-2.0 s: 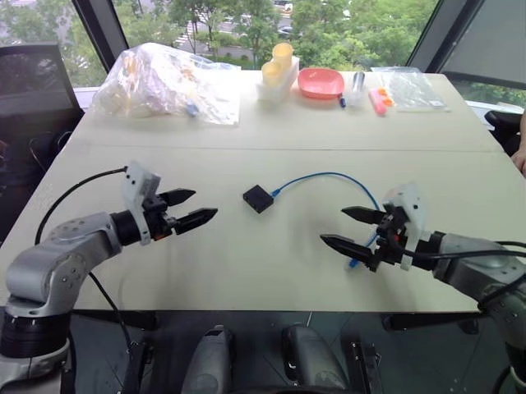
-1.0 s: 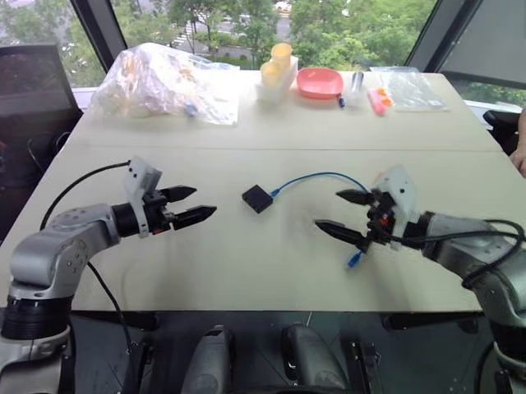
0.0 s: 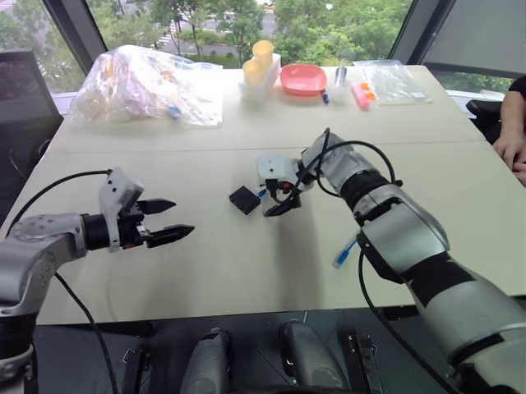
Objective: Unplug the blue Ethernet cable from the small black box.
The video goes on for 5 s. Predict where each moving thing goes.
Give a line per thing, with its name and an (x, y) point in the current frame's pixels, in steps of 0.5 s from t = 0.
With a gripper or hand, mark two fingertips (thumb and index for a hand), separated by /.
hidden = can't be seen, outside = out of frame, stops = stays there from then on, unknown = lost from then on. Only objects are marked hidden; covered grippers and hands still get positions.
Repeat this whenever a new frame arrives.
small black box: (244, 199) (245, 205) (256, 126) (248, 126) (241, 126) (238, 130) (234, 132) stops
blue Ethernet cable: (342, 180) (346, 187) (347, 167) (344, 168) (341, 169) (342, 170) (345, 173) (346, 176) (347, 177) (344, 179) (337, 185)
left gripper: (177, 204)/(195, 227) (164, 210)/(187, 232) (183, 128)/(202, 138) (209, 124)/(222, 134) (235, 121)/(242, 130) (239, 123)/(245, 131) (236, 126)/(242, 134) stops
right gripper: (265, 188)/(264, 216) (260, 206)/(258, 212) (269, 131)/(268, 136) (262, 131)/(262, 137) (255, 131)/(256, 137) (266, 123)/(263, 155) (276, 129)/(263, 163) (268, 131)/(252, 151) (263, 130)/(249, 149) (250, 138)/(247, 148) (259, 141)/(247, 159)
human hand on the left: (521, 162)/(510, 169) (514, 167)/(504, 174) (524, 164)/(519, 172) outside outside outside (524, 166)/(521, 176) outside (524, 166)/(521, 176) outside (524, 166)/(521, 176)

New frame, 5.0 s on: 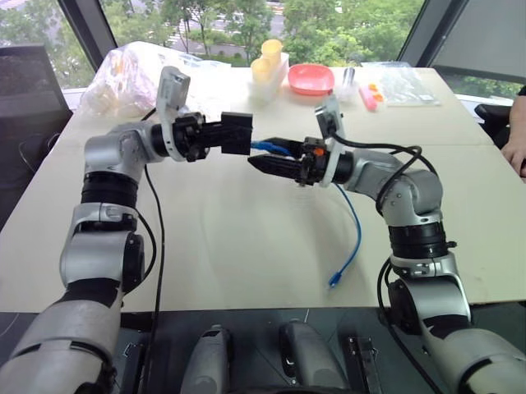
right gripper: (259, 141)/(247, 159) (258, 140)/(248, 155) (257, 139)/(250, 150) (254, 140)/(252, 145) (258, 141)/(252, 150) (261, 143)/(253, 155) (264, 147)/(254, 159) stops

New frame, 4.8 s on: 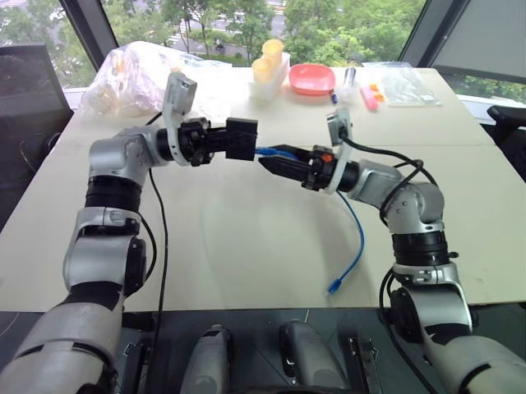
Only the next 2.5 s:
small black box: (241, 140) (240, 139) (240, 138) (240, 138) (210, 120) (243, 156)
blue Ethernet cable: (339, 193) (340, 193) (341, 192) (340, 192) (377, 203) (366, 216)
left gripper: (242, 133)/(248, 141) (242, 133)/(248, 141) (242, 132)/(248, 141) (242, 132)/(247, 140) (211, 112)/(218, 120) (246, 149)/(253, 154)
right gripper: (267, 148)/(257, 159) (262, 147)/(256, 155) (258, 146)/(255, 151) (256, 146)/(254, 149) (298, 154)/(296, 157) (319, 170)/(292, 183)

